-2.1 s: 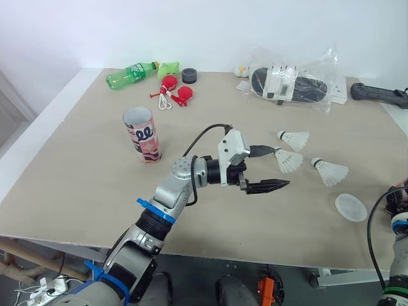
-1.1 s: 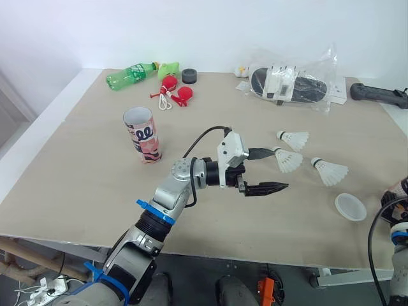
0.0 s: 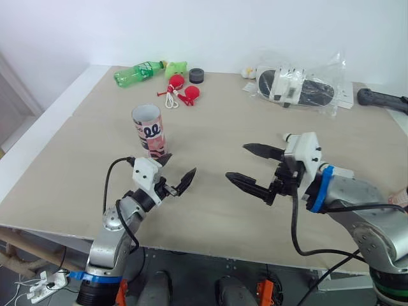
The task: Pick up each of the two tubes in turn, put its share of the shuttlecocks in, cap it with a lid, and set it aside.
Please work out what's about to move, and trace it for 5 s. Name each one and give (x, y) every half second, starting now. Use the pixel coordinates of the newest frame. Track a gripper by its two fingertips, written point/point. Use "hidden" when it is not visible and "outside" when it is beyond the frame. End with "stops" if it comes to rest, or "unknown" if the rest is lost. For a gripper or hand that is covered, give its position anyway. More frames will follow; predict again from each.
pink patterned tube: (150, 132) (150, 132) (149, 131) (149, 129) (154, 131) (170, 144) (183, 167) (187, 168) (191, 167) stops
white shuttlecock: hidden (292, 160) (292, 160) (292, 160) (291, 160) (290, 159) (287, 158) (279, 155) (239, 140) (225, 150) (213, 159)
left gripper: (172, 154)/(196, 168) (140, 157)/(167, 163) (138, 150)/(163, 154) (143, 141)/(169, 144) (148, 142)/(168, 149) (159, 152)/(168, 171) (166, 170)/(171, 190) (170, 170)/(175, 191) (174, 171)/(179, 192) (175, 171)/(180, 192) (177, 171)/(182, 192)
right gripper: (225, 175)/(242, 146) (207, 175)/(221, 149) (201, 170)/(216, 146) (204, 165)/(221, 143) (221, 165)/(242, 146) (267, 168)/(297, 158) (267, 167)/(293, 159) (261, 158)/(277, 153) (227, 150)/(234, 146) (217, 161)/(222, 156) (212, 171)/(220, 147)

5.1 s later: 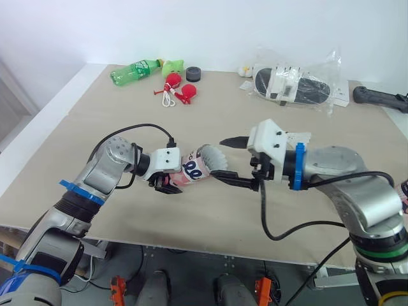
white shuttlecock: hidden (335, 173) (335, 173) (331, 170) (318, 161) (258, 154) (219, 159) (208, 162) (205, 164) stops
white shuttlecock: (296, 140) (299, 141) (299, 141) (298, 141) (297, 140) (297, 140) (298, 141) (298, 141) (297, 140) (295, 139) (281, 134)
right gripper: (210, 173)/(219, 143) (309, 161)/(335, 149) (308, 176)/(337, 167) (311, 175)/(330, 168) (305, 166)/(311, 161) (246, 164)/(251, 159) (217, 172)/(224, 151) (259, 154)/(280, 134) (283, 144)/(309, 133) (273, 145)/(292, 134) (261, 141)/(273, 132)

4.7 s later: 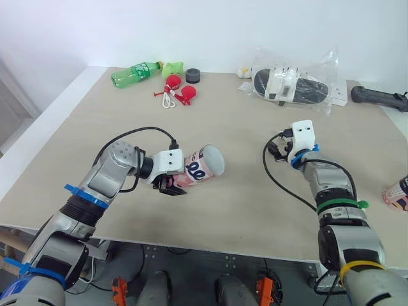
white shuttlecock: (294, 138) (273, 131) (249, 132) (222, 156) (207, 162) (208, 161) hidden (207, 162) (207, 162) hidden hidden
right gripper: (268, 144)/(284, 133) (256, 139)/(265, 132) (240, 143)/(244, 139) (220, 171)/(222, 155) (214, 176)/(212, 144) (207, 157)/(206, 153) (191, 167)/(191, 163) (203, 164)/(203, 161) (218, 159)/(218, 155) (198, 165)/(197, 161) (190, 170)/(189, 167)

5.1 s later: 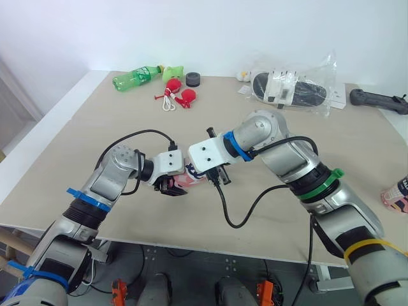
pink patterned tube: (197, 167) (199, 167) (200, 166) (215, 154) (233, 156) (234, 160) (231, 164) (229, 167) (231, 167) (233, 168) (235, 167)
pink and navy capped tube: (402, 193) (406, 198) hidden (407, 205) (407, 200) (407, 198) (407, 198) (407, 198) (407, 198) (407, 198) hidden
white shuttlecock: hidden (207, 163) (207, 163) (221, 146) (236, 145) (236, 149) (232, 153) (230, 156) (233, 157) (236, 157) hidden
white round plastic lid: hidden hidden hidden (360, 215) (358, 210) (355, 209) (352, 209) (341, 203) (297, 178) (253, 152) (243, 149)
left gripper: (183, 172)/(188, 193) (185, 172)/(191, 193) (187, 172)/(192, 193) (203, 162)/(215, 183) (227, 165)/(242, 185) (230, 169)/(246, 188) (228, 172)/(243, 191) (226, 174)/(241, 192) (228, 173)/(243, 192) stops
right gripper: (189, 171)/(189, 168) (204, 159)/(203, 155) (211, 161)/(210, 157) (288, 161)/(277, 136) (350, 189)/(342, 158) (356, 196)/(352, 174) (349, 197)/(348, 185) (335, 193)/(336, 188) (290, 167)/(290, 162) (245, 140)/(244, 135) (236, 138)/(234, 132)

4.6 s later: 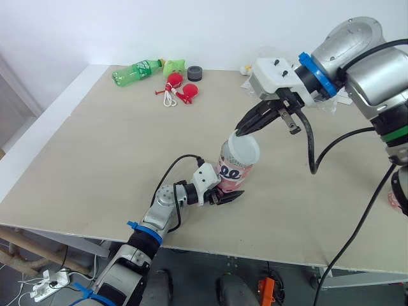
pink patterned tube: (234, 168) (235, 167) (235, 167) (236, 167) (236, 167) (235, 166) (234, 167) (234, 168) (229, 170) (223, 171) (210, 167)
white round plastic lid: (244, 147) (243, 150) (242, 151) (241, 152) (241, 152) (240, 151) (239, 152) (238, 154) (233, 155) (225, 154) (211, 149)
left gripper: (229, 172)/(245, 191) (229, 172)/(245, 191) (229, 172)/(245, 191) (229, 172)/(245, 191) (229, 172)/(245, 190) (229, 172)/(244, 190) (229, 172)/(244, 190) (228, 173)/(243, 191) (223, 175)/(240, 195) (215, 177)/(232, 200) (194, 181)/(208, 204)
right gripper: (237, 135)/(235, 129) (235, 139)/(234, 133) (235, 141)/(234, 135) (238, 144)/(232, 133) (239, 148)/(230, 132) (234, 146)/(231, 139) (232, 157)/(229, 152) (232, 159)/(229, 156) (242, 167)/(248, 155) (246, 175)/(261, 155) (217, 182)/(233, 163)

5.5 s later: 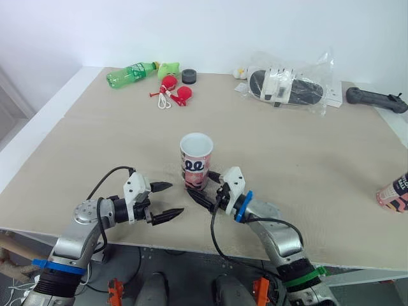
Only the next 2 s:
pink patterned tube: (196, 163) (216, 152) (268, 131) (366, 157) (379, 166)
pink and navy capped tube: (399, 192) (401, 194) (405, 199) (401, 191) (402, 192)
white round plastic lid: (196, 144) (219, 133) (281, 111) (389, 136) (403, 149)
left gripper: (173, 184)/(184, 208) (177, 175)/(189, 199) (187, 150)/(202, 174) (254, 142)/(266, 171) (252, 150)/(265, 178)
right gripper: (187, 189)/(205, 171) (202, 177)/(222, 163) (244, 155)/(266, 150) (329, 181)/(352, 173) (333, 187)/(357, 179)

